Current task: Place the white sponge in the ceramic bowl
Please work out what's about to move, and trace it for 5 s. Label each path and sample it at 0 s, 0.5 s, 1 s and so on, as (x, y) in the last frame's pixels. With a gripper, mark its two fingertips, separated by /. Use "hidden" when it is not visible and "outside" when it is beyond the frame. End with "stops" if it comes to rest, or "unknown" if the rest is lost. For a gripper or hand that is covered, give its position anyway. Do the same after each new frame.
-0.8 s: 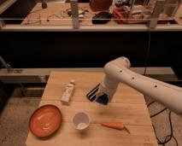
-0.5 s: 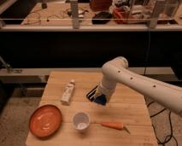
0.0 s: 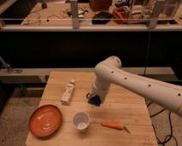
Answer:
blue and white sponge: (95, 101) (87, 102) (78, 102) (70, 103) (65, 104) (61, 106) (56, 107) (53, 108) (52, 109) (51, 110) (50, 110)
robot's right gripper: (95, 99)/(94, 99) (87, 100)/(86, 100) (78, 100)/(77, 100) (72, 101)/(71, 101) (66, 103)/(64, 103) (60, 104)/(59, 105) (55, 106)/(53, 106) (53, 106)/(52, 107) (52, 107)/(50, 108) (51, 108)/(49, 108) (51, 108)/(48, 109)

